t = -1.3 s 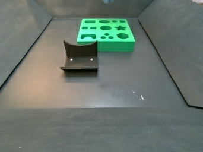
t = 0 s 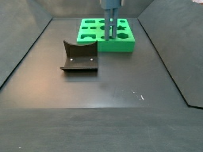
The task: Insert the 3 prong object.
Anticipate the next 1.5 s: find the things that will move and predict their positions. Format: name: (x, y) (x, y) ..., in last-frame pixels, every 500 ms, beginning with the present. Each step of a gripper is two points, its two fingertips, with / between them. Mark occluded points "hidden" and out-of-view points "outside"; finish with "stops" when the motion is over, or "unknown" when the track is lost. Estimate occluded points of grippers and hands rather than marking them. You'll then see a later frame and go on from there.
blue three-prong object: (111, 17) (107, 17) (106, 18) (107, 19)
robot gripper: (101, 3)/(122, 5) (98, 6)/(118, 7) (98, 8)/(117, 9) (99, 10)/(117, 11)

